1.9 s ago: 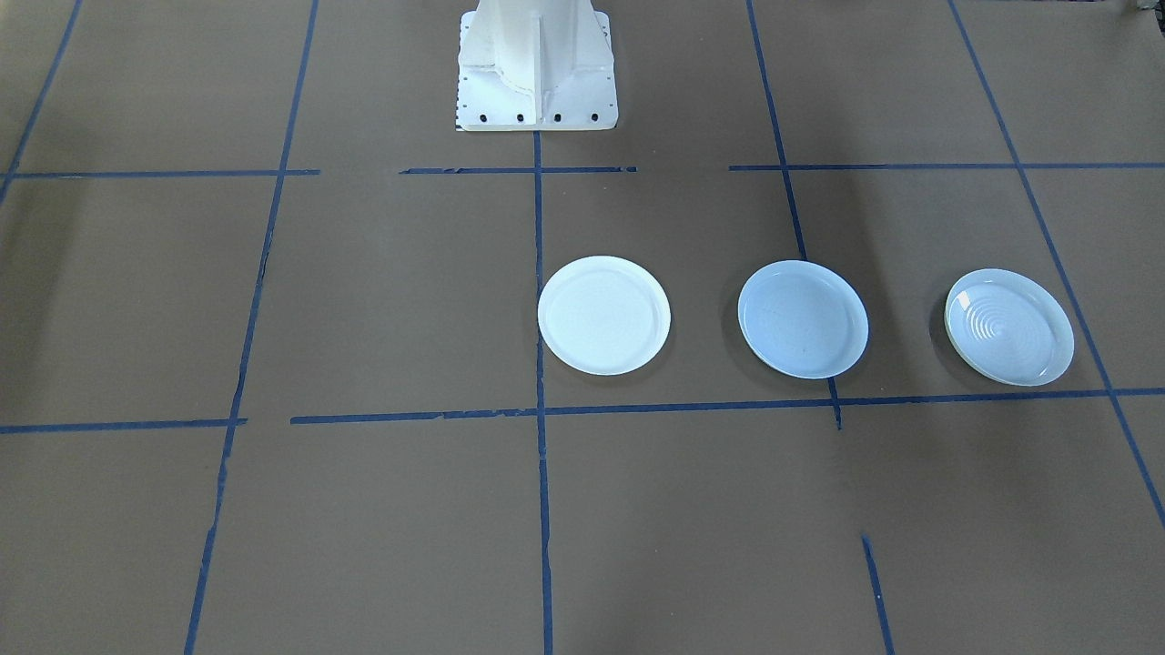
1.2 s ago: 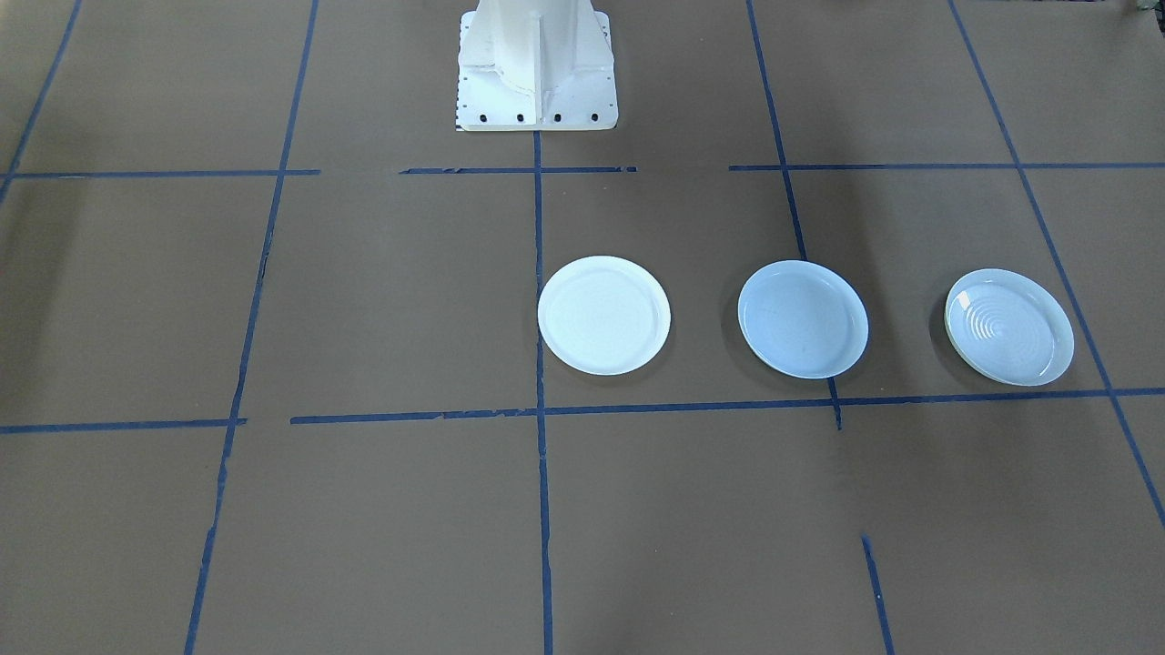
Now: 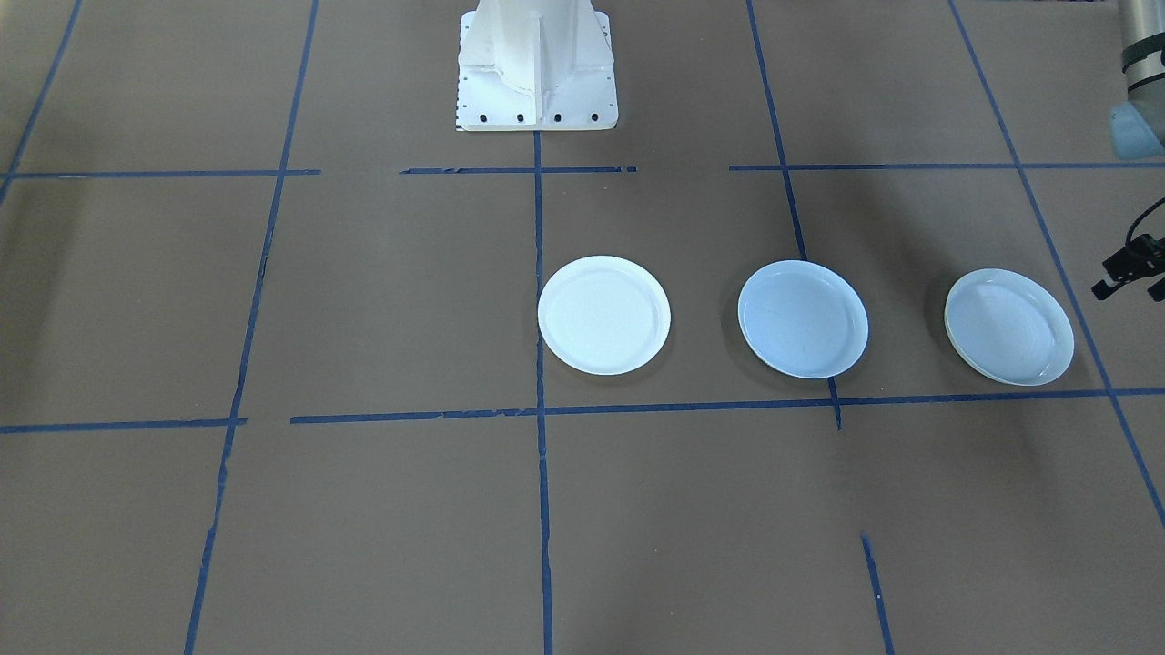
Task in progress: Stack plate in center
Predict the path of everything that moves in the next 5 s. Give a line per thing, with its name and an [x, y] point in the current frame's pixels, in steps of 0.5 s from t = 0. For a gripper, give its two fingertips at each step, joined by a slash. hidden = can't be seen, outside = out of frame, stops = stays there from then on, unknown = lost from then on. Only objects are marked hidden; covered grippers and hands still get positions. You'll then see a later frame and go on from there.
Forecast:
light blue plate: [1008, 327] [1008, 327] [1007, 327] [984, 317] [952, 309] [905, 314] [853, 317] [803, 320] stops
black robot gripper: [1096, 287]/[1103, 297] [1036, 315]/[1046, 322] [1035, 321]/[1040, 325] [1025, 311]/[1029, 315] [1005, 302]/[1008, 306] [956, 301]/[960, 305] [897, 295]/[903, 302] [837, 289]/[844, 298] [749, 288]/[756, 297] [661, 286]/[668, 295] [651, 288]/[656, 296]

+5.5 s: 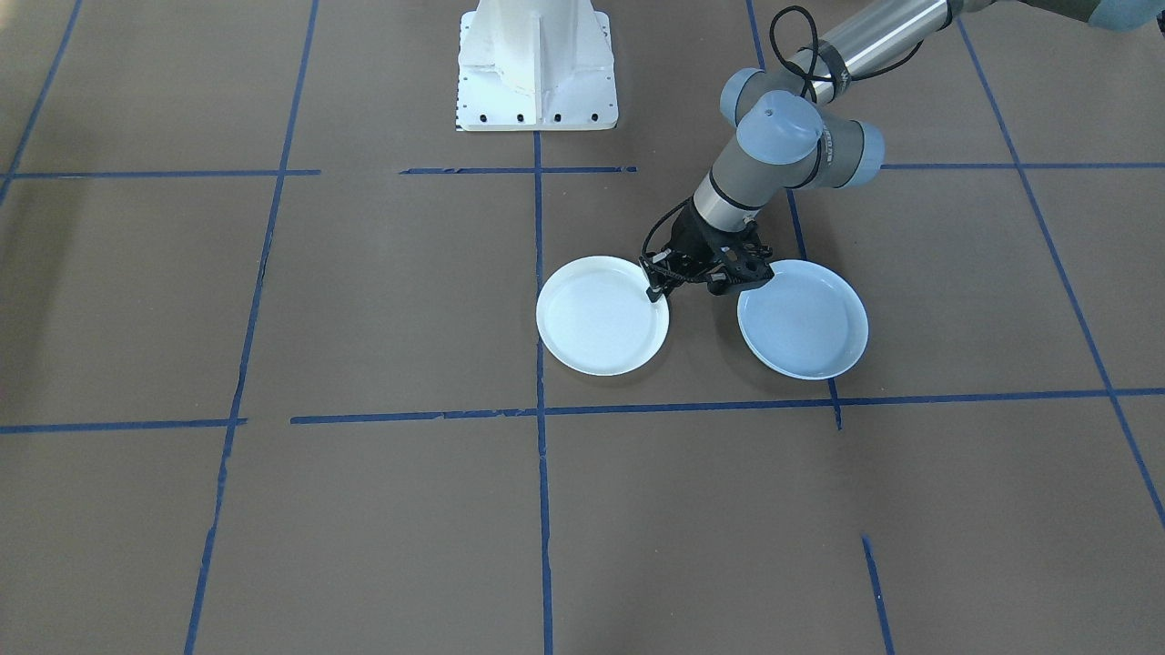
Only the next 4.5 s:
white plate: [603, 315] [674, 306] [746, 297] [797, 295] [801, 308] [805, 318] stops
black robot gripper: [652, 291]/[655, 297] [728, 288]/[732, 294] [805, 286]/[809, 291] [866, 284]/[871, 290] [895, 285]/[901, 293] [919, 286]/[927, 295] outside outside outside outside

